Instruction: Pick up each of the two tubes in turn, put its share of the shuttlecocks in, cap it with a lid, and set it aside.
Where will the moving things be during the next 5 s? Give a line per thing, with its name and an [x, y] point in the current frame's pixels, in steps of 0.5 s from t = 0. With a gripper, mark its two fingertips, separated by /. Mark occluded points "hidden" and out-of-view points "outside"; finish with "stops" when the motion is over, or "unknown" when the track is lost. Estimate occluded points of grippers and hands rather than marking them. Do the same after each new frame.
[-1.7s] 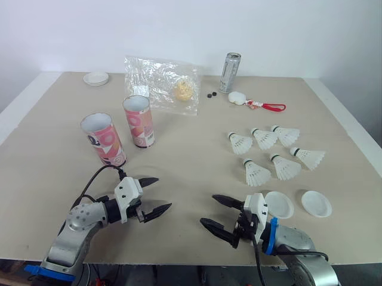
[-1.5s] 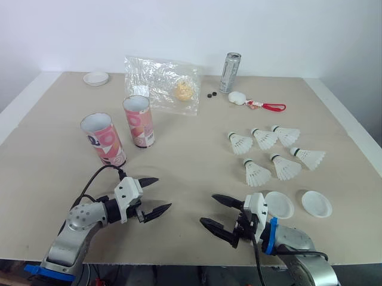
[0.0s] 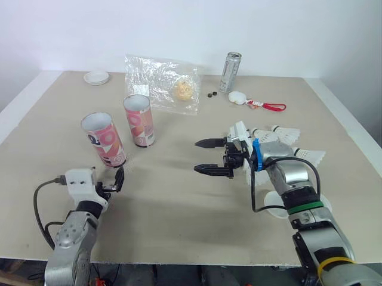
pink patterned tube: [104, 141] [106, 139] [107, 138] [104, 139] [106, 150] [173, 170] [182, 166] [194, 165] [199, 165] [202, 163] [205, 161]
white shuttlecock: [257, 173] [257, 173] [257, 173] [257, 173] [257, 173] [257, 173] [257, 173] [260, 173] [258, 171] [252, 157] [235, 149]
left gripper: [94, 167]/[122, 166] [100, 154]/[129, 155] [104, 148]/[131, 150] [100, 147]/[127, 151] [104, 156]/[125, 166] [167, 176]/[167, 197] [171, 175]/[169, 193] [181, 174]/[180, 192] [185, 174]/[185, 191] [190, 173]/[189, 190] [193, 172]/[193, 189]
right gripper: [195, 144]/[194, 168] [193, 143]/[192, 167] [194, 143]/[193, 167] [193, 143]/[192, 169] [203, 141]/[198, 167] [243, 154]/[219, 169] [261, 181]/[232, 187] [264, 172]/[235, 177] [260, 168]/[243, 171] [251, 158]/[244, 161] [238, 148]/[234, 162]

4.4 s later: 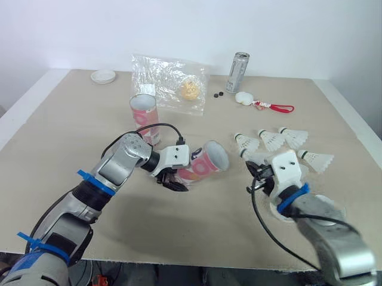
white shuttlecock: [255, 159] [239, 148] [219, 154] [215, 153] [210, 153] [208, 153] [210, 153] hidden hidden hidden hidden
white shuttlecock: [241, 143] [241, 143] [241, 143] [241, 143] [241, 143] [240, 141] [244, 126] [241, 125] [231, 140] [221, 146] [212, 153]
right gripper: [254, 159]/[246, 161] [240, 153]/[236, 160] [230, 127]/[226, 167] [237, 132]/[224, 157] [243, 136]/[222, 147] [241, 136]/[225, 141] [239, 124]/[232, 127] [235, 128]/[230, 132] [237, 138]/[230, 148] [257, 125]/[243, 145] [278, 111]/[257, 142]

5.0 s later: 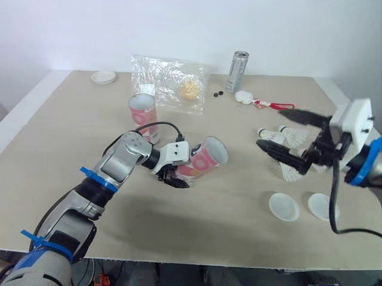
pink patterned tube: [202, 159] [206, 160] [211, 160] [215, 161] [214, 161] [213, 161] [212, 160] stops
white shuttlecock: [212, 153] [217, 153] [222, 154] [225, 154] [224, 154] hidden hidden hidden hidden hidden hidden
white shuttlecock: [289, 166] [290, 167] [290, 167] [291, 167] [291, 164] [266, 151] [234, 148] [223, 152] [222, 153] hidden hidden
left gripper: [190, 169]/[190, 187] [194, 170]/[194, 188] [198, 170]/[198, 188] [201, 171]/[201, 189] [200, 171]/[200, 189] [200, 171]/[200, 189] [199, 171]/[199, 188] [199, 171]/[199, 188] [199, 171]/[199, 188] stops
right gripper: [278, 111]/[257, 142] [283, 131]/[259, 151] [289, 151]/[261, 160] [292, 165]/[265, 166] [287, 161]/[274, 163] [260, 153]/[255, 158] [233, 144]/[233, 159] [239, 118]/[236, 147] [244, 108]/[238, 138] [223, 136]/[221, 151] [205, 159]/[206, 162]

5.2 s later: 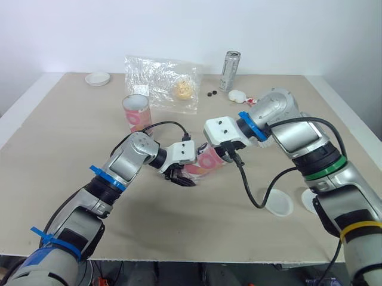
pink patterned tube: [207, 159] [206, 159] [208, 154] [203, 160] [204, 165] [208, 167] stops
white shuttlecock: hidden hidden [215, 148] [205, 152] [204, 157] [208, 160] [208, 159] [208, 159] [208, 159] [210, 160] hidden
round white plastic lid: [281, 206] [281, 206] [281, 206] [281, 206] [281, 206] [281, 206] [281, 206] [285, 206] [279, 187] [238, 155] [223, 150]
left gripper: [196, 168]/[196, 185] [195, 168]/[195, 185] [198, 163]/[199, 181] [204, 166]/[210, 185] [208, 168]/[215, 188] [210, 169]/[217, 190] [211, 170]/[217, 192] [211, 170]/[216, 192] [210, 171]/[215, 192] [212, 172]/[216, 194] [212, 173]/[217, 194]
right gripper: [201, 160]/[202, 163] [200, 160]/[201, 163] [207, 139]/[208, 142] [243, 152]/[243, 155] [272, 164]/[270, 173] [291, 174]/[287, 200] [287, 180]/[285, 205] [281, 192]/[279, 196] [275, 171]/[274, 175] [230, 136]/[230, 140] [214, 132]/[215, 136]

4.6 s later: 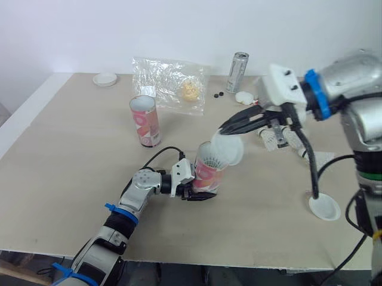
round white plastic lid: [227, 148] [222, 150] [217, 152] [212, 154] stops
right gripper: [219, 128]/[220, 132] [213, 133]/[213, 137] [206, 137]/[207, 142] [200, 142]/[201, 147] [203, 140]/[204, 144] [204, 136]/[209, 147] [207, 123]/[213, 140] [211, 121]/[212, 131] [209, 140]/[210, 144] [222, 133]/[222, 136] [235, 125]/[235, 128]

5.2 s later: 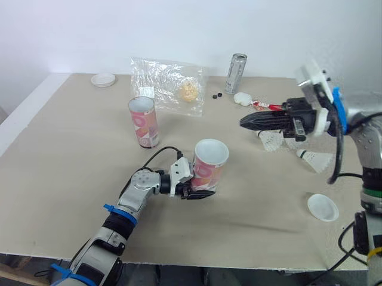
pink patterned tube: [209, 168] [208, 168] [208, 169] [208, 169] [208, 170] [203, 169] [248, 156] [326, 140] [357, 158] [381, 174] [380, 177]
round white plastic lid: [212, 152] [211, 153] [211, 153] [212, 154] [212, 155] [205, 154] [258, 141] [341, 120] hidden hidden hidden
left gripper: [211, 171]/[215, 192] [209, 168]/[214, 195] [201, 168]/[206, 197] [189, 171]/[195, 198] [179, 174]/[185, 200] [178, 175]/[184, 201] [182, 176]/[187, 204] [191, 178]/[195, 207] [195, 178]/[199, 207] [198, 177]/[202, 207] [199, 177]/[204, 207]
right gripper: [240, 122]/[240, 125] [232, 157]/[228, 176] [220, 172]/[215, 199] [211, 172]/[205, 199] [201, 171]/[194, 198] [192, 172]/[186, 194] [233, 159]/[219, 176] [302, 144]/[278, 153] [338, 160]/[315, 167] [369, 174]/[344, 179] [378, 186]/[346, 190]

